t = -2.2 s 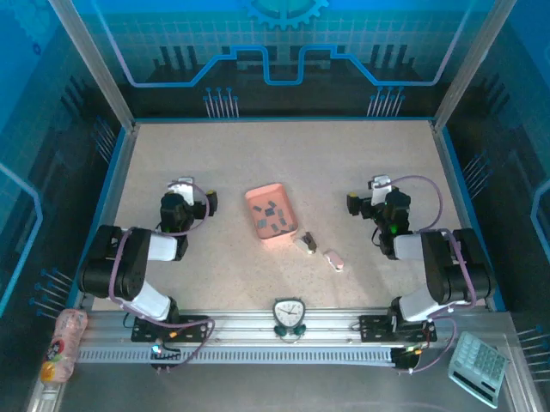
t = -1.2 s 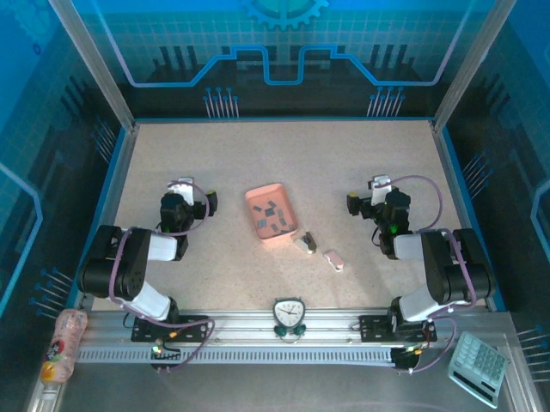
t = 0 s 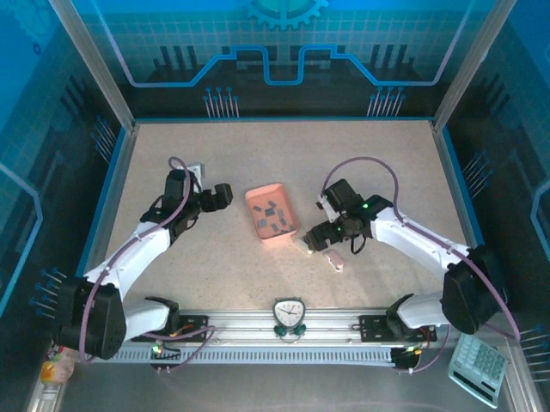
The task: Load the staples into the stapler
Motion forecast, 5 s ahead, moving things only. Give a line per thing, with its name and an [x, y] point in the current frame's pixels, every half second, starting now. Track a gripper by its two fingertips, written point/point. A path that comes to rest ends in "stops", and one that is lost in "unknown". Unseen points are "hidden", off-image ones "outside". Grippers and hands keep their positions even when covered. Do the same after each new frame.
pink mini stapler: [333, 260] [333, 260] [334, 260] [329, 252] [316, 230] [308, 220] [304, 219] [305, 219] stops
robot's left gripper: [200, 195]/[227, 191] [208, 203]/[234, 199] [210, 202]/[236, 199] [226, 199]/[250, 199] [274, 209]/[284, 223] [294, 222]/[300, 239] [296, 218]/[302, 233] [289, 212]/[298, 226] [289, 214]/[298, 233] [298, 214]/[306, 230] [301, 222]/[305, 232]
robot's right gripper: [317, 241]/[344, 229] [331, 261]/[348, 255] [333, 265]/[342, 262] [333, 255]/[338, 253] [317, 234]/[322, 233] [311, 224]/[315, 224] [309, 224]/[312, 224] [311, 224]/[314, 224] stops

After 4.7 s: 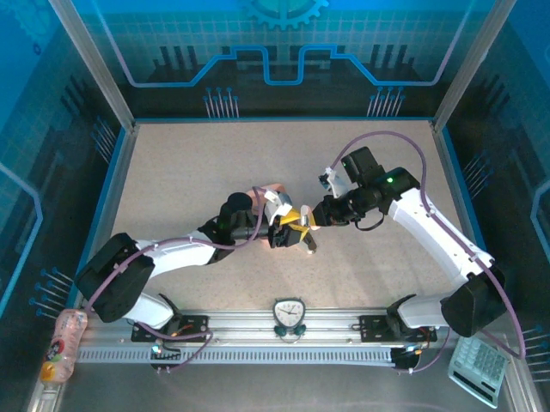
pink mini stapler: [308, 217] [308, 216] [308, 209] [308, 204] [308, 203] [308, 202] [308, 200] [309, 198] stops
robot's left gripper: [300, 217]/[306, 231] [301, 222]/[305, 232] [304, 224]/[304, 224] [306, 217]/[307, 217] stops
robot's right gripper: [314, 223]/[317, 223] [314, 224]/[317, 224] [309, 219]/[321, 219] [318, 218]/[330, 208] [314, 219]/[322, 200] [310, 209]/[317, 192] [315, 183]/[324, 171] [315, 181]/[323, 171] [319, 192]/[327, 186] [305, 195]/[316, 193] [301, 198]/[313, 196]

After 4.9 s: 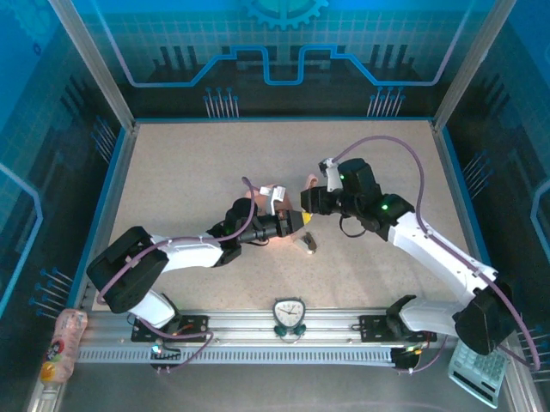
pink mini stapler: [308, 195] [308, 195] [329, 191] [337, 207] [344, 223] [347, 230] [347, 231] [347, 231] [347, 231] [347, 231] hidden
robot's left gripper: [308, 218]/[308, 218] [307, 218]/[308, 218] [300, 222]/[307, 222] [277, 210]/[293, 210] [263, 206]/[281, 206] [252, 196]/[271, 196] [242, 192]/[262, 192] [240, 195]/[259, 193] [241, 195]/[259, 193] [241, 196]/[259, 194] [248, 196]/[263, 196]
robot's right gripper: [302, 197]/[314, 195] [302, 197]/[310, 196] [323, 192]/[329, 192] [340, 215]/[347, 216] [344, 229]/[351, 229] [342, 231]/[353, 232] [334, 222]/[349, 220] [302, 243]/[320, 232] [297, 251]/[312, 240] [300, 245]/[307, 240] [306, 239]/[312, 234]

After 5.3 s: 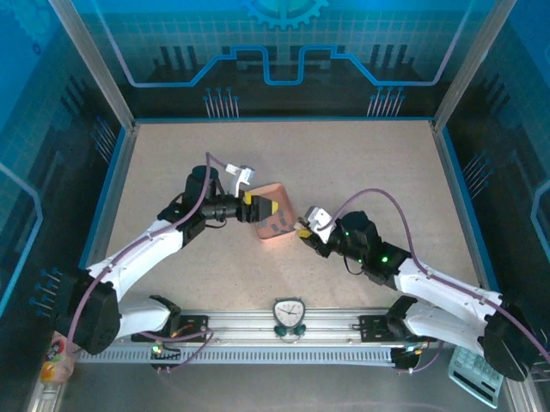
grey and white mini stapler: [303, 226] [298, 220] [293, 219] [286, 217] [282, 218] [277, 219] [275, 220] [278, 219] [282, 221] [282, 227] [282, 233]
robot's left gripper: [264, 202]/[276, 206] [280, 215]/[288, 224] [283, 216]/[290, 223] [285, 215]/[290, 220] [285, 218]/[288, 220] [275, 215]/[277, 219] [274, 218]/[275, 223] [272, 218]/[274, 222] [272, 219]/[274, 223] [272, 222]/[273, 226] [271, 234]/[272, 239]
robot's right gripper: [301, 230]/[306, 222] [295, 221]/[299, 214] [293, 223]/[297, 216] [288, 222]/[292, 214] [287, 225]/[296, 210] [294, 224]/[305, 207] [281, 225]/[290, 209] [288, 209]/[299, 199] [302, 217]/[315, 210] [310, 223]/[321, 214] [300, 232]/[303, 214]

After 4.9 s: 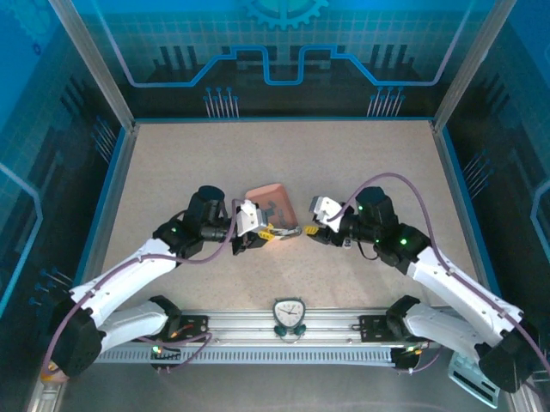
grey and white mini stapler: [282, 232] [280, 237] [280, 238] [279, 237] [279, 237] hidden hidden hidden hidden [324, 234] [324, 234]
robot's left gripper: [272, 231]/[273, 236] [271, 237]/[271, 243] [272, 237]/[272, 242] [272, 236]/[272, 242] [270, 221]/[273, 241] [260, 199]/[276, 221] [259, 199]/[275, 219] [260, 200]/[276, 220] [260, 200]/[276, 220] [260, 200]/[276, 220] [252, 191]/[271, 206]
robot's right gripper: [306, 227]/[312, 211] [287, 240]/[285, 221] [282, 246]/[279, 230] [278, 247]/[276, 234] [280, 238]/[280, 232] [312, 219]/[316, 217] [323, 223]/[327, 224] [324, 221]/[328, 222] [322, 224]/[327, 224] [319, 225]/[329, 225] [313, 207]/[326, 206]

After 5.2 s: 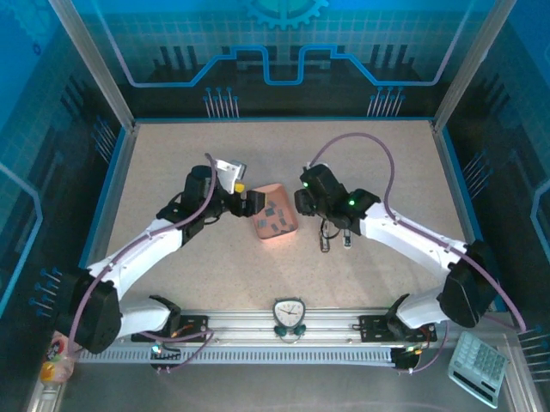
robot's left gripper: [244, 188]/[264, 196] [240, 199]/[260, 197] [244, 208]/[262, 203] [248, 211]/[264, 207] [249, 211]/[265, 207] [249, 211]/[265, 207] [254, 217]/[269, 214] [248, 210]/[267, 207] [250, 189]/[270, 186] [259, 192]/[276, 190] [253, 191]/[271, 188]
robot's right gripper: [301, 198]/[314, 196] [278, 209]/[295, 206] [275, 209]/[291, 207] [274, 209]/[289, 207] [280, 207]/[296, 205] [282, 216]/[296, 214] [285, 229]/[299, 227] [286, 225]/[302, 223] [288, 216]/[304, 213] [289, 216]/[304, 213] [281, 218]/[294, 216]

